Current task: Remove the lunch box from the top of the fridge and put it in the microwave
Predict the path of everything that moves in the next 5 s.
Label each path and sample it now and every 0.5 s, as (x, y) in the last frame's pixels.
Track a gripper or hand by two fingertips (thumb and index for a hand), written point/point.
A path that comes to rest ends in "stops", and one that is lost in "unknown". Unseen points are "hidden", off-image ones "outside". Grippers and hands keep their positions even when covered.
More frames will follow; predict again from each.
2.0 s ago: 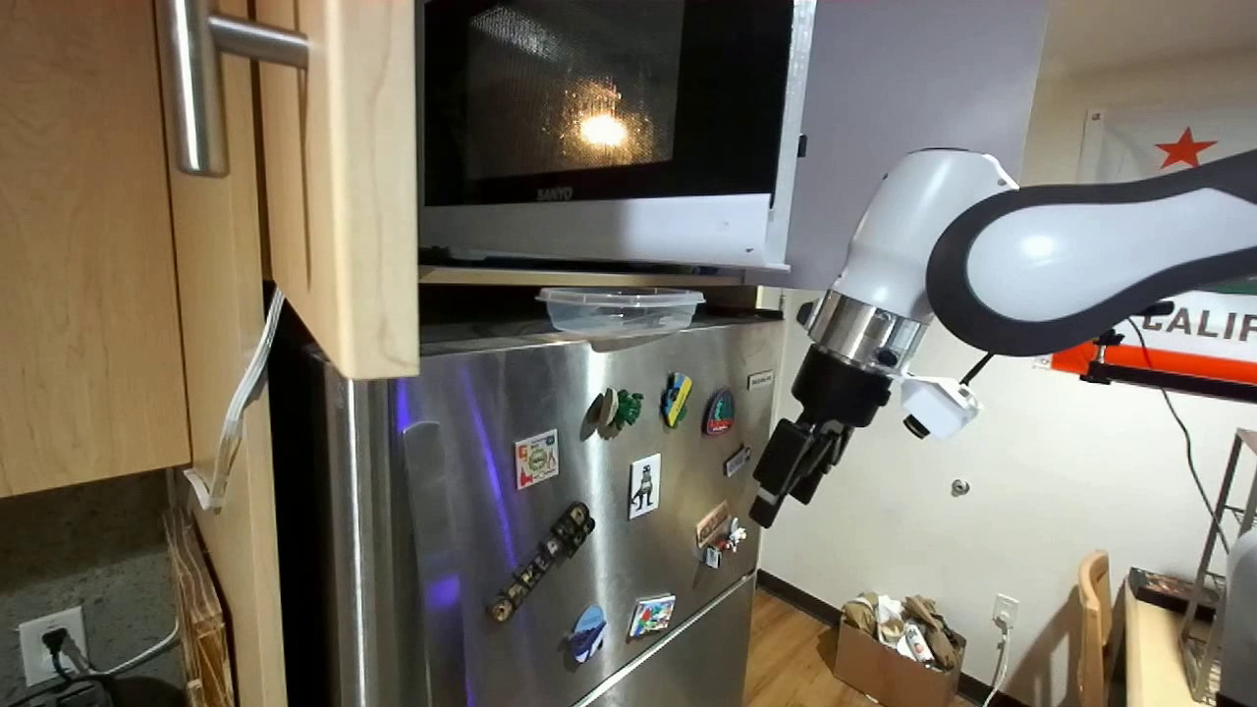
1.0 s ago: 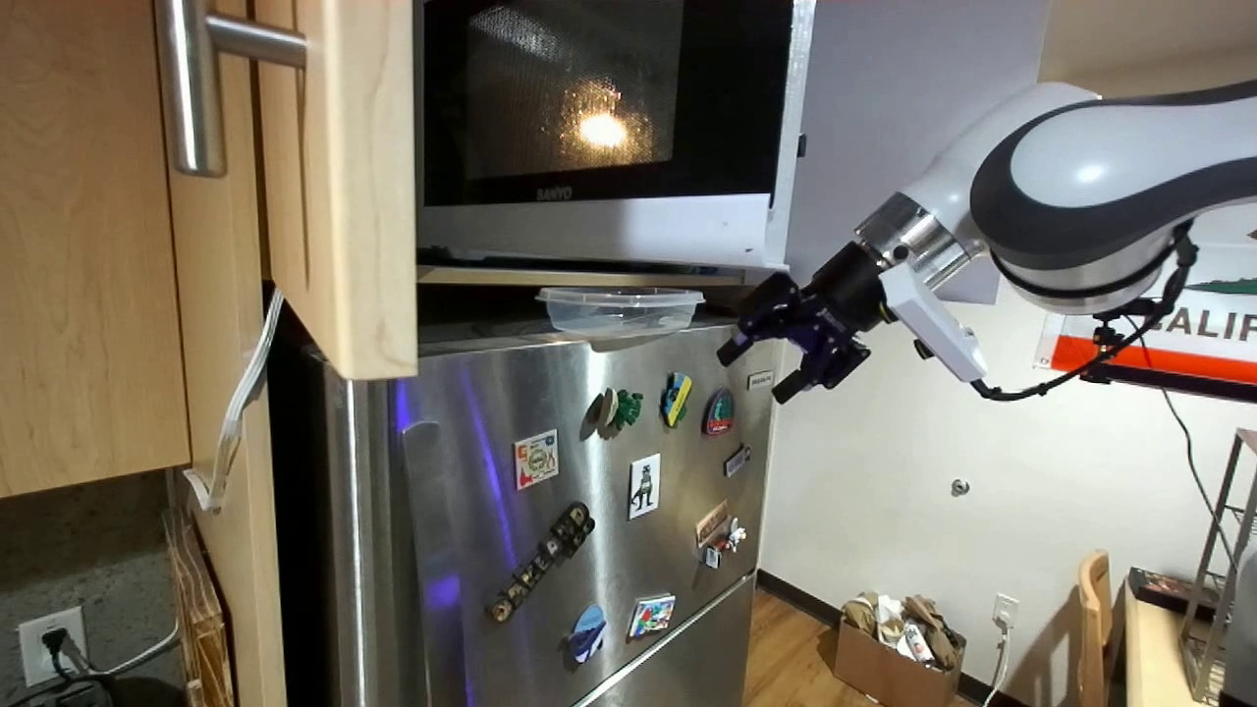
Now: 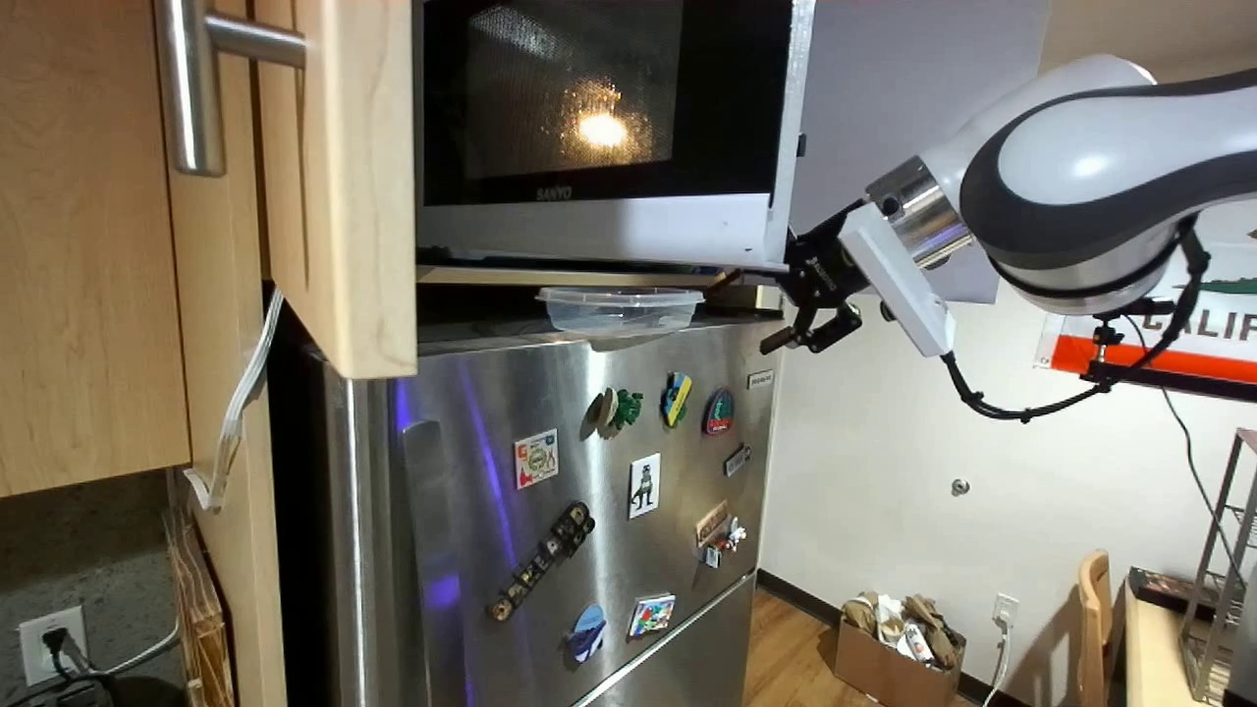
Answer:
clear plastic lunch box: (621, 312) (621, 312) (621, 312) (621, 312) (621, 312) (621, 312) (620, 312) (620, 308) (642, 277) (678, 240) hidden
black robot gripper: (707, 295)/(762, 350) (698, 292)/(744, 353) (689, 290)/(726, 356) (672, 275)/(707, 344) (658, 270)/(688, 332) (652, 282)/(677, 339) (651, 294)/(662, 323) (660, 303)/(662, 313) (687, 281)/(691, 289) (725, 238)/(728, 246) (721, 212)/(725, 220)

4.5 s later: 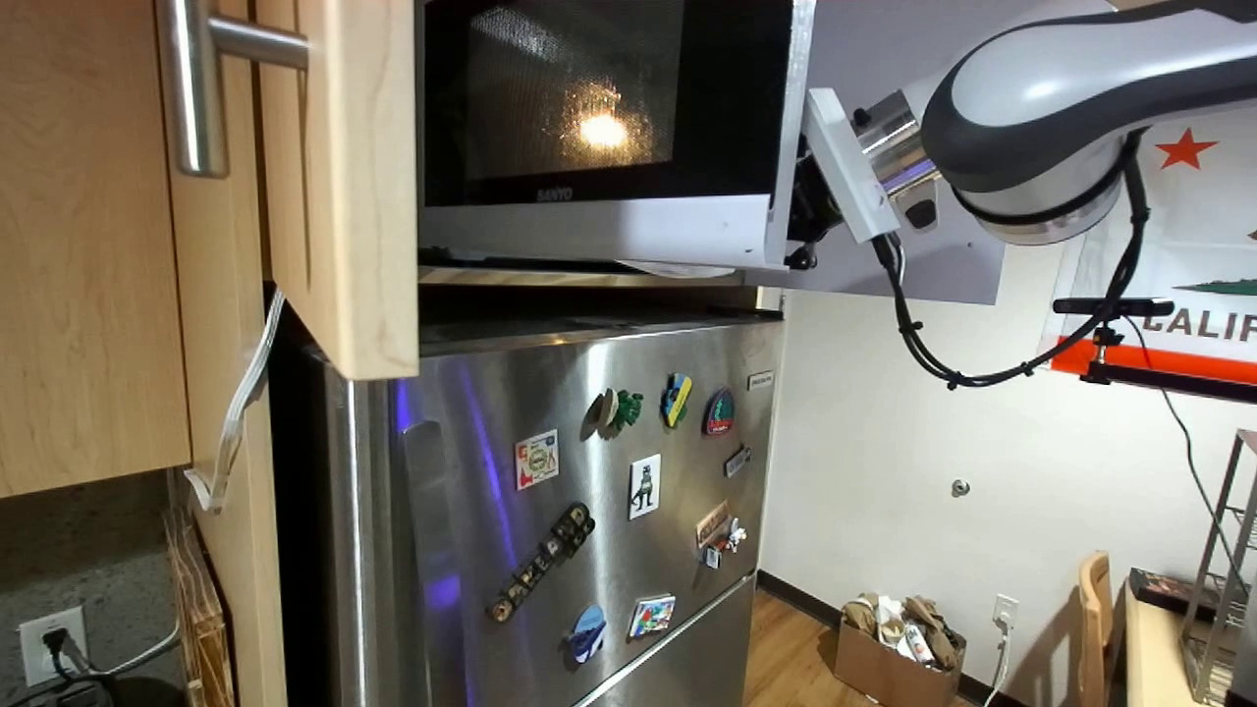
black robot gripper: (725, 240)/(729, 247) (721, 214)/(725, 222) (699, 185)/(703, 192) (673, 168)/(677, 176) (660, 159)/(664, 167) (645, 168)/(649, 176) (626, 169)/(630, 176) (601, 158)/(605, 166) (575, 136)/(579, 143) (557, 124)/(561, 132) (542, 130)/(546, 137)
human hand: outside (1206, 611)/(1190, 630) (1161, 605)/(1143, 628) (1143, 601)/(1131, 626) outside outside outside outside outside outside outside

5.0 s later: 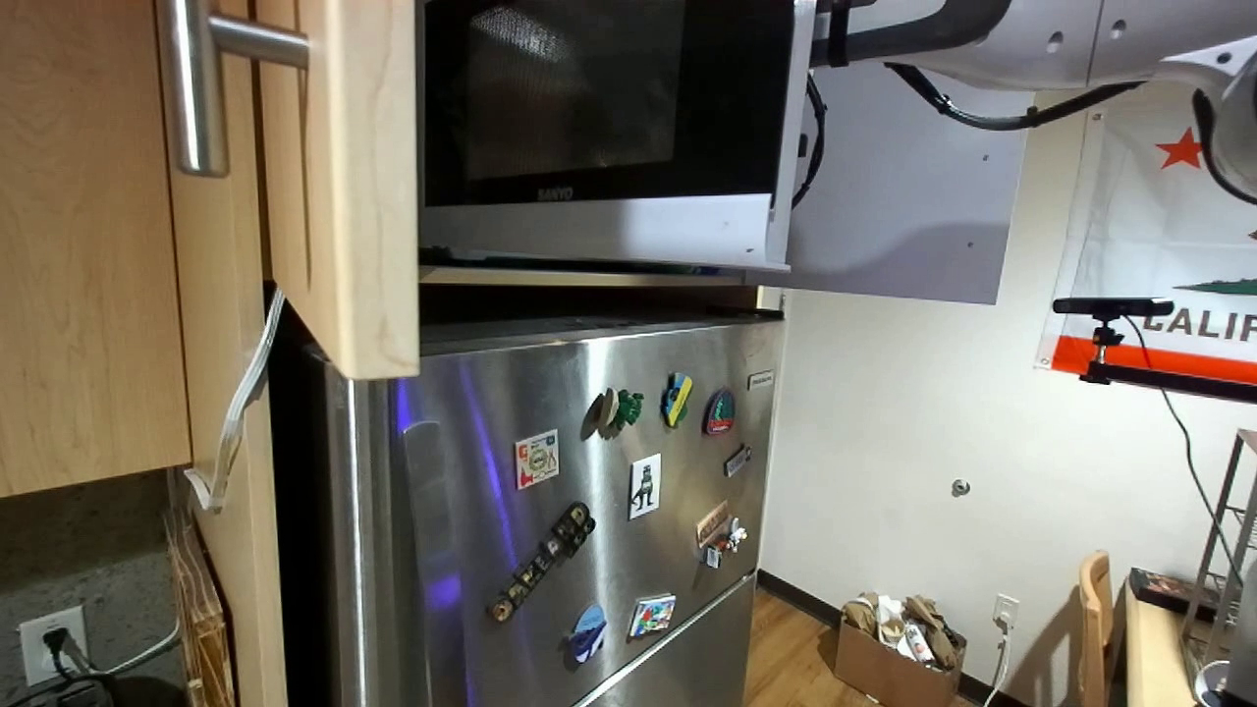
black robot gripper: (542, 130)/(546, 137) (533, 131)/(537, 139) (528, 124)/(532, 132) (532, 122)/(536, 130) (531, 120)/(535, 128) (527, 119)/(531, 127) (522, 118)/(526, 126) (515, 117)/(522, 134) (508, 115)/(519, 144) (504, 110)/(521, 152) (501, 104)/(522, 159)

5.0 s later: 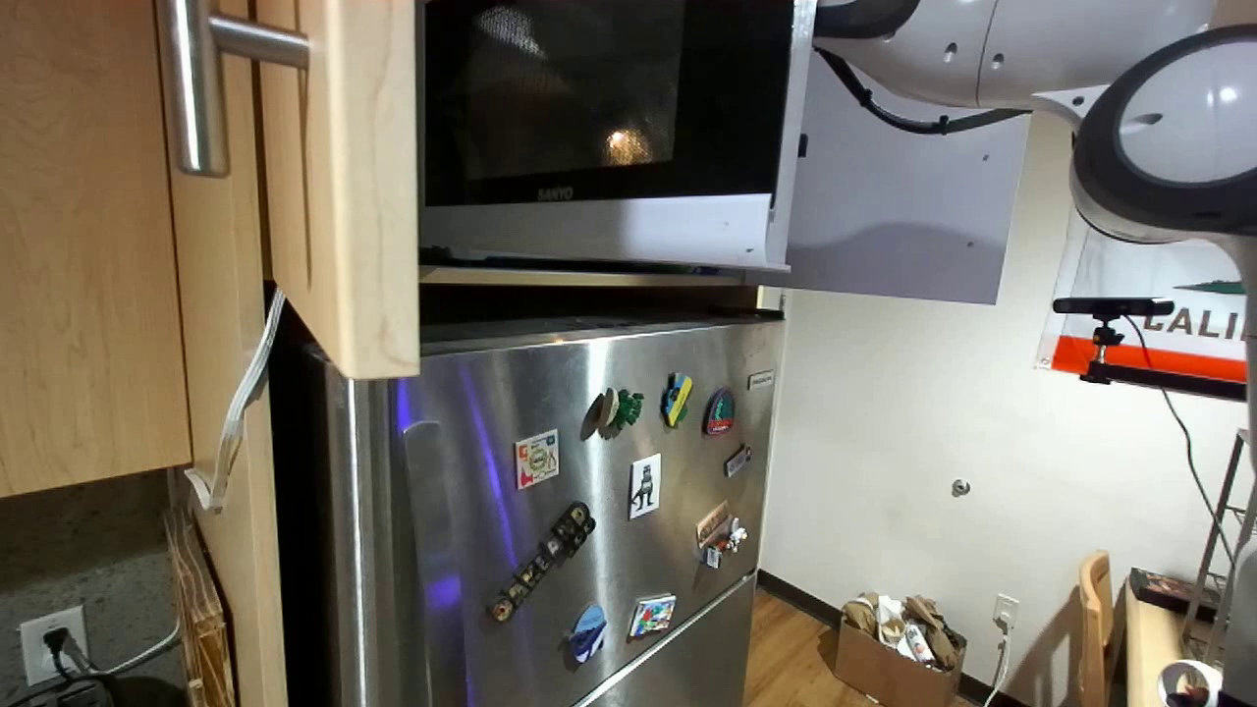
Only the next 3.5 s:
black robot gripper: (501, 104)/(522, 159) (524, 105)/(550, 160) (559, 109)/(588, 164) (616, 159)/(652, 208) (670, 218)/(717, 257) (717, 277)/(773, 294) (749, 308)/(812, 311) (766, 324)/(833, 320)

